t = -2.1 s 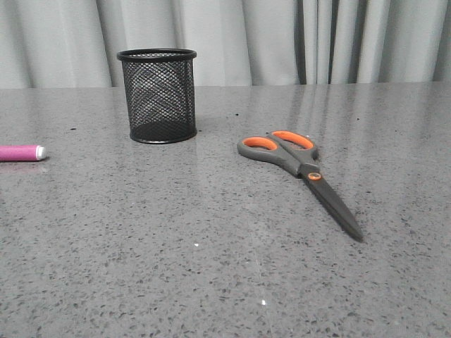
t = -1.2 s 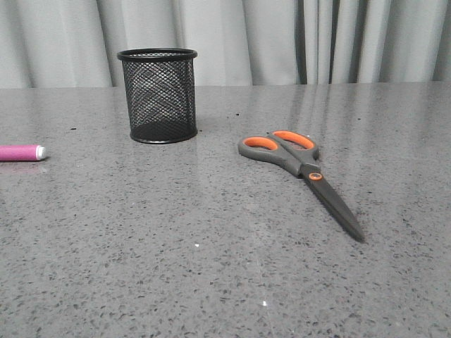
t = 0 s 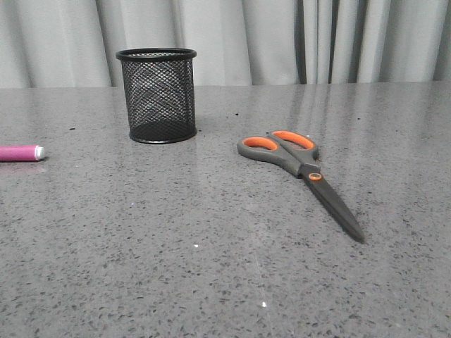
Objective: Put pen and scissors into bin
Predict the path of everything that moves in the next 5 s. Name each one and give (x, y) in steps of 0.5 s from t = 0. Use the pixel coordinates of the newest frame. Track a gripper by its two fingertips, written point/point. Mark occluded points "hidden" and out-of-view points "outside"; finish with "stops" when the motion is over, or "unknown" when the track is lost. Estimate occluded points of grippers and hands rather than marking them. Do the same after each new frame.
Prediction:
pink pen: (21, 153) (21, 153) (21, 153) (21, 153) (20, 153) (19, 153) (16, 62) hidden (148, 33) (156, 82) (151, 82)
robot's left gripper: outside outside outside (15, 141)/outside (52, 164)/(39, 180) (47, 183)/(42, 188) outside outside outside outside outside
robot's right gripper: outside outside outside outside outside outside outside outside outside outside outside/(353, 13)

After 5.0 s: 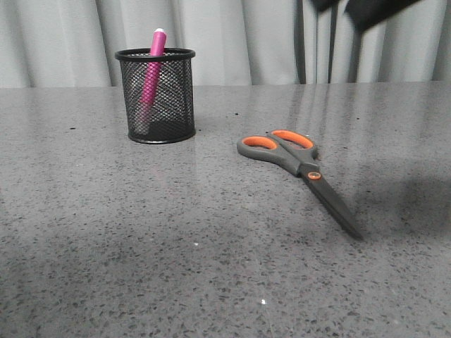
gray and orange scissors: (301, 170) (301, 170) (293, 127) (284, 84) (276, 41) (188, 9) (142, 25) (146, 45) (144, 52) (138, 53) (137, 54)
robot's right gripper: outside/(353, 13) (275, 143)/(323, 139) (271, 170)/(317, 164) (291, 173)/(313, 170) (261, 39)/(283, 41) outside outside (133, 31)/(151, 30) (126, 31)/(156, 29) outside outside

